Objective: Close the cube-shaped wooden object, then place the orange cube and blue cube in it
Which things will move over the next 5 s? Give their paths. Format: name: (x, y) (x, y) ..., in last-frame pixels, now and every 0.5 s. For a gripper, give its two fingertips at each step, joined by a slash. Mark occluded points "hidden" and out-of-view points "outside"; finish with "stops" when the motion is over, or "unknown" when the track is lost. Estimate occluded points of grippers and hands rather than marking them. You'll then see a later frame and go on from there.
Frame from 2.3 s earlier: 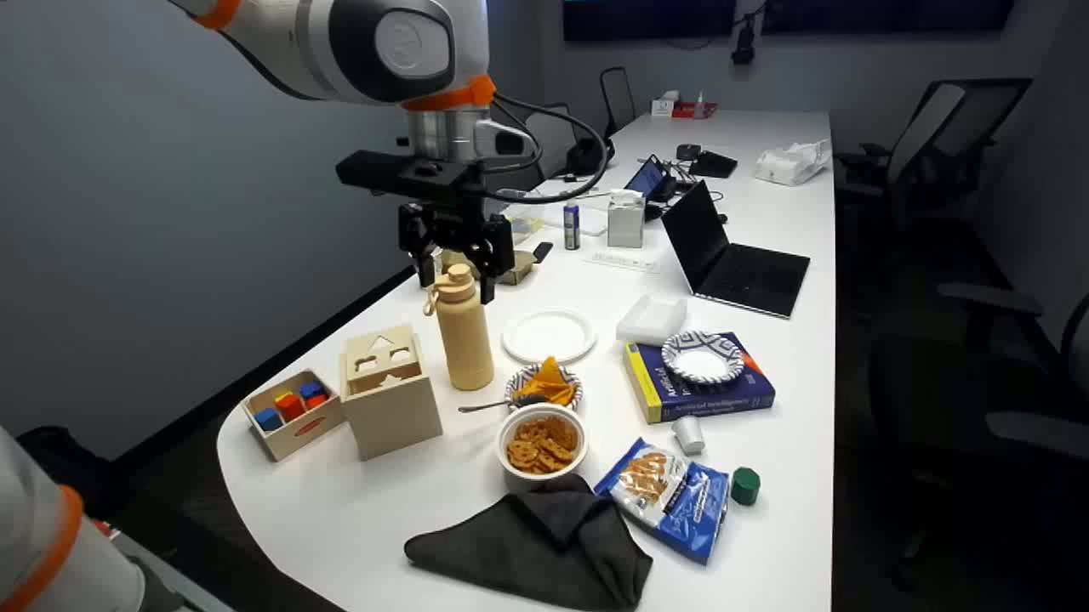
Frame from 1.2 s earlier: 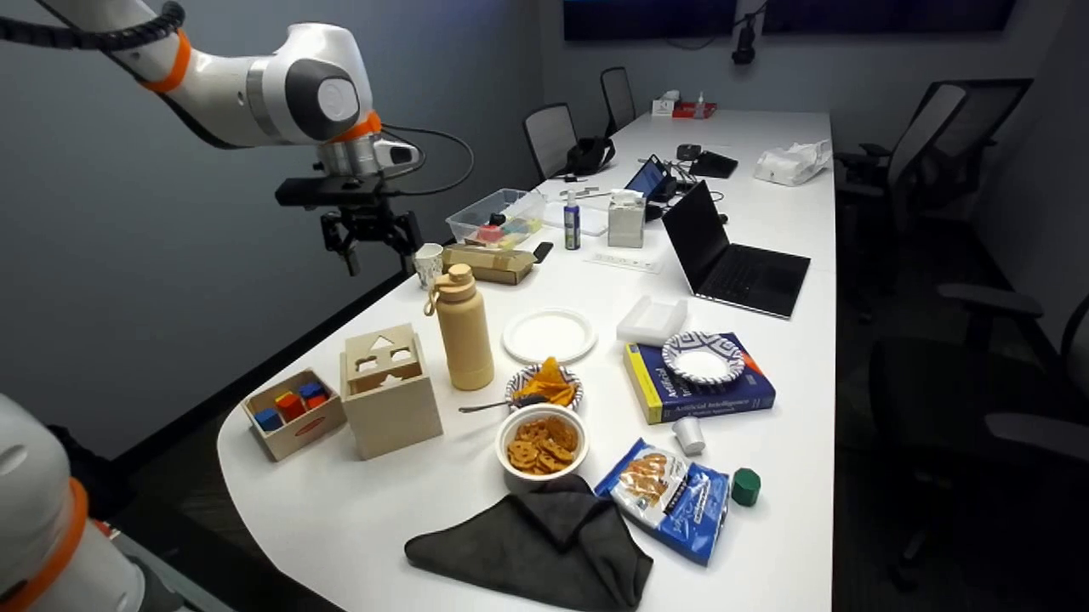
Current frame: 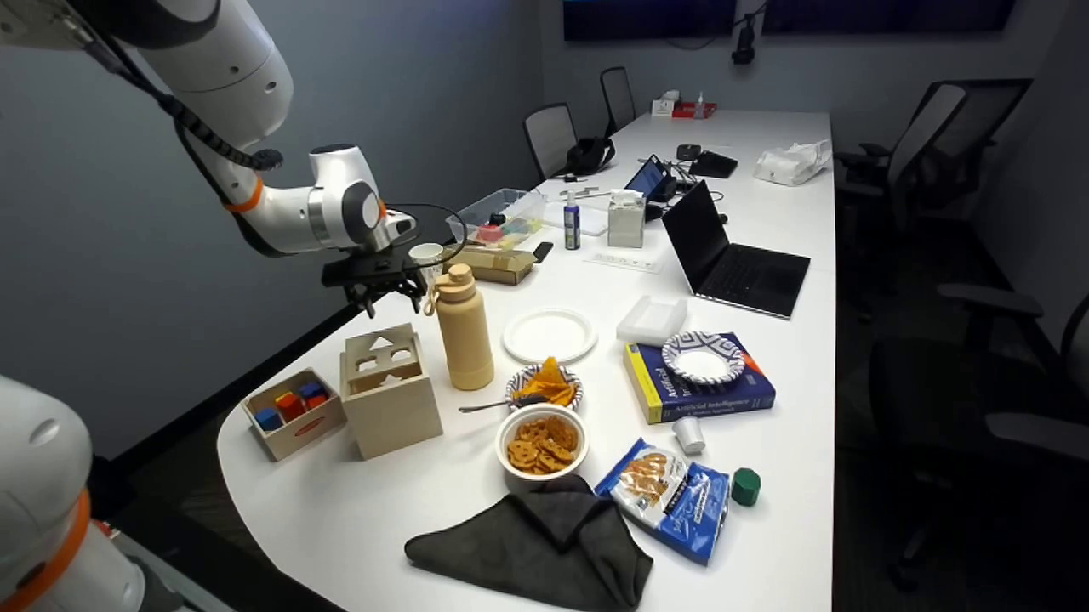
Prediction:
gripper: (417, 311)/(376, 316) (403, 321)/(361, 325) (400, 330)/(358, 331) (398, 339)/(356, 339) (396, 344)/(355, 342) (392, 341)/(351, 340) (389, 351)/(349, 348) (383, 354)/(343, 350) (353, 341)/(310, 338) (306, 356)/(270, 345) (307, 357)/(272, 345)

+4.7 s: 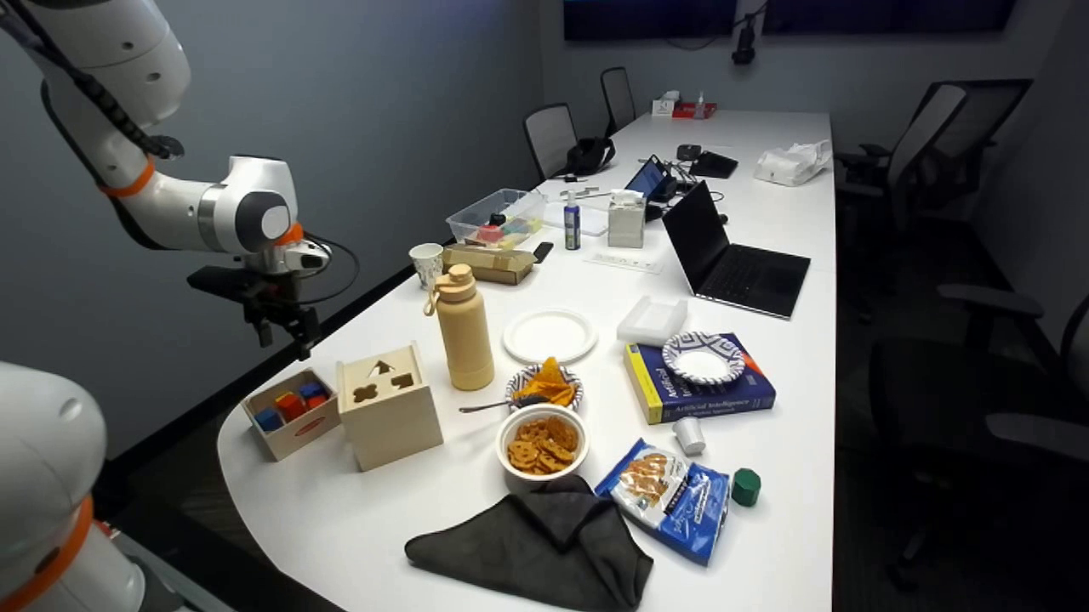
orange cube: (291, 410) (291, 410) (291, 410) (291, 410) (291, 410) (291, 410) (290, 407) (284, 388) (277, 369) (277, 353) (303, 353)
gripper: (305, 358)/(270, 346) (308, 358)/(272, 346) (305, 373)/(272, 360) (294, 397)/(263, 384) (298, 409)/(269, 394) (298, 412)/(273, 400) (292, 413)/(282, 408) (285, 409)/(275, 403) (269, 379)/(260, 374) (270, 350)/(265, 342) (303, 346)/(302, 336)

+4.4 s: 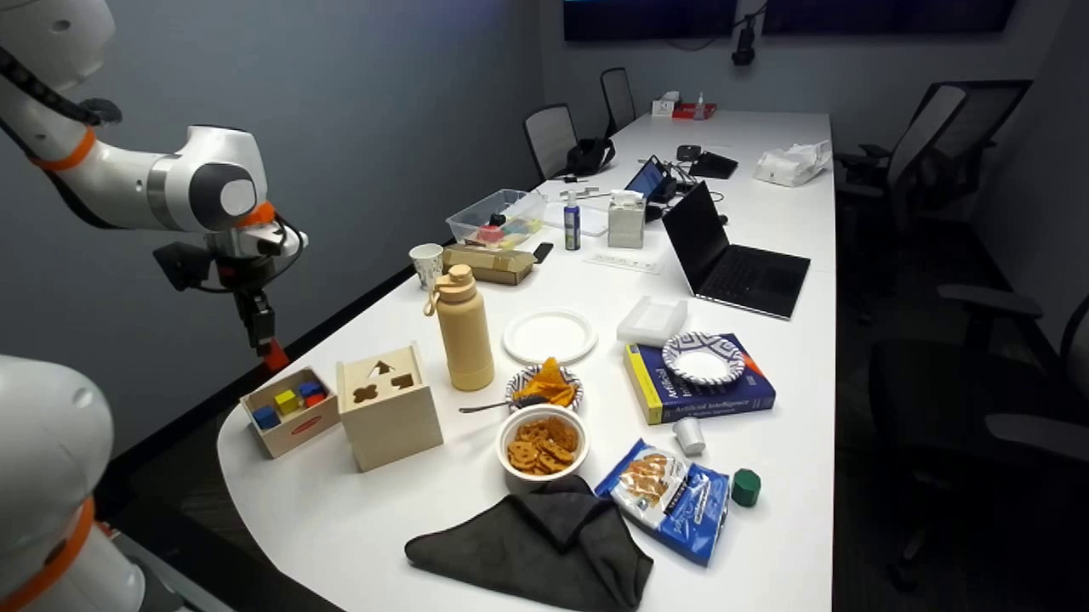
orange cube: (272, 354) (298, 353) (323, 352) (348, 353) (360, 363) (374, 364) (388, 366) (394, 369) stops
gripper: (266, 353)/(260, 346) (295, 346)/(293, 336) (339, 348)/(339, 337) (340, 359)/(339, 347) (353, 369)/(353, 357) (366, 369)/(365, 357) (381, 368)/(379, 356) (387, 371)/(385, 360) stops

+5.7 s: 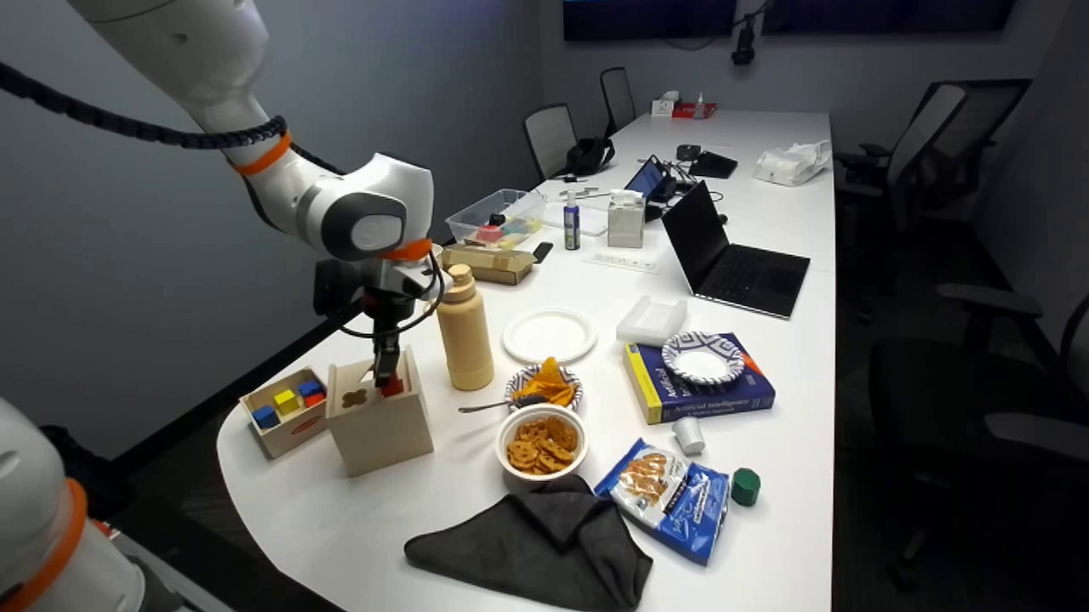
gripper: (383, 386)/(381, 375) (383, 389)/(381, 367) (352, 384)/(346, 355) (302, 382)/(292, 355) (280, 403)/(269, 374) (276, 410)/(264, 383) (280, 417)/(268, 390) (278, 421)/(268, 394) (275, 422)/(269, 405) (274, 421)/(270, 410) (283, 409)/(279, 398)

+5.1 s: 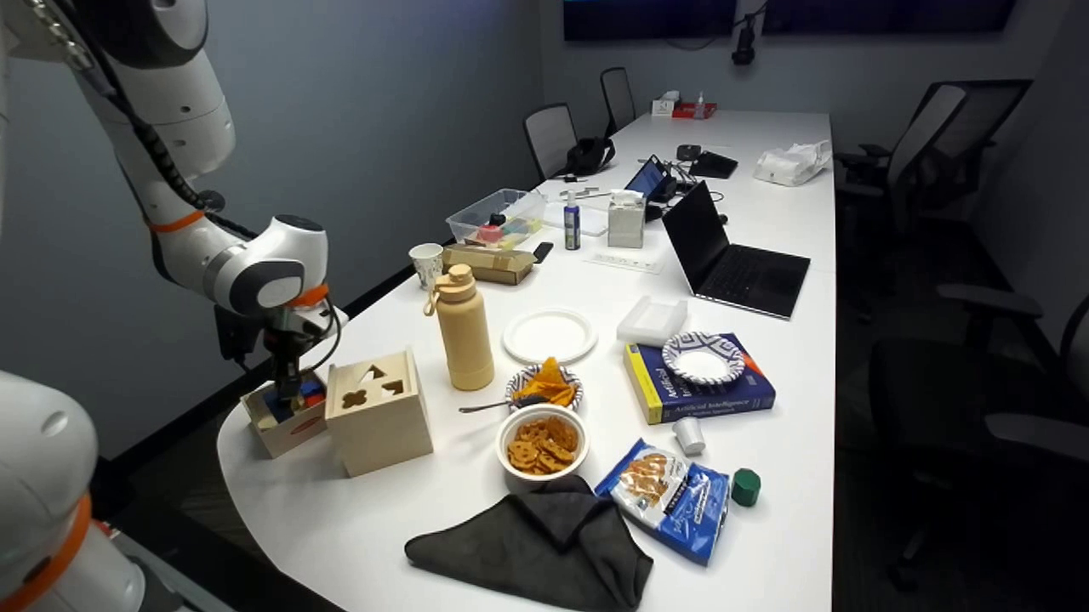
blue cube: (279, 410) (284, 375) (299, 337) (341, 333) (356, 348) (370, 362) (374, 368) (378, 373) (383, 376) stops
gripper: (285, 406)/(281, 395) (292, 375)/(288, 364) (305, 335)/(304, 323) (344, 333)/(347, 320) (361, 353)/(364, 341) (375, 365)/(376, 352) (382, 371)/(382, 359) (385, 378)/(385, 365) (388, 377)/(388, 364) stops

